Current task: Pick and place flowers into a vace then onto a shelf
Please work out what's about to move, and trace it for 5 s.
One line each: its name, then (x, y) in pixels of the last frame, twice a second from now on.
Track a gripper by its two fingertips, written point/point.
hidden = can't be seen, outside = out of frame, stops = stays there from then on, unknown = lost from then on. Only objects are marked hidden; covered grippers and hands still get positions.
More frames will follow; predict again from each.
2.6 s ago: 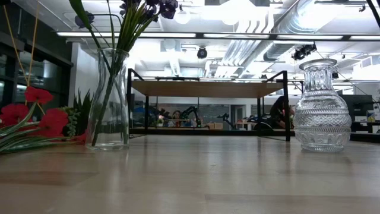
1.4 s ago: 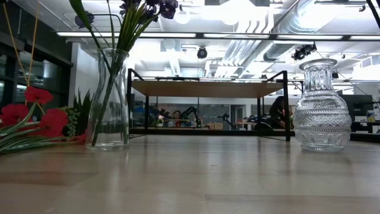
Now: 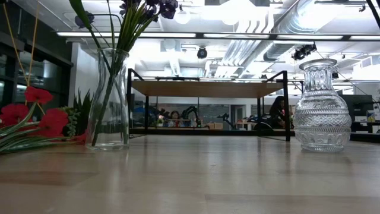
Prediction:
dark-stemmed leafy flower bunch: hidden hidden hidden hidden hidden hidden hidden hidden hidden (85, 1) (101, 3)

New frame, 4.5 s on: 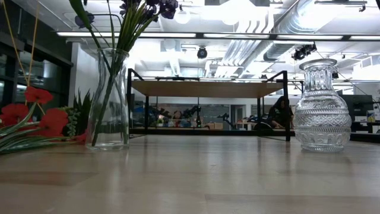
dark-stemmed leafy flower bunch: (85, 1) (101, 3) (102, 3) (108, 4) (115, 7) (113, 8) (111, 12) (109, 17) (108, 17) (107, 20) (105, 24)
robot's left gripper: outside outside outside outside outside outside outside (119, 0)/outside (119, 2)/outside (118, 3)/outside (116, 8)/(119, 3)

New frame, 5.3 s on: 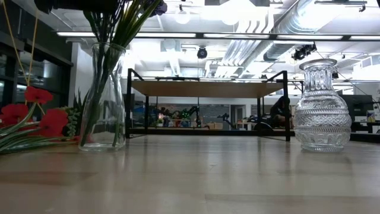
dark-stemmed leafy flower bunch: (104, 26) (101, 31) (99, 30) (98, 29) (98, 30) (98, 32) (103, 39) stops
robot's left gripper: (115, 11)/(119, 5) (106, 18)/(107, 14) (97, 24)/(96, 20) (97, 11)/(95, 6) (95, 13)/(94, 7) (93, 13)/(92, 7) (92, 18)/outside outside outside outside outside

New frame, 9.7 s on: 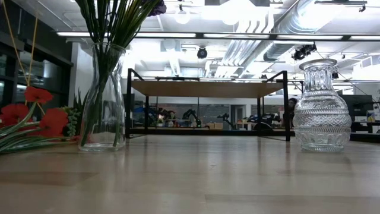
red poppy bunch with grassy leaves: (28, 126) (28, 126) (38, 128) (46, 130) (47, 129) stops
dark red tulip bunch: hidden hidden hidden hidden hidden (7, 68) (11, 58) (16, 50) (19, 33) (17, 34) (11, 19)

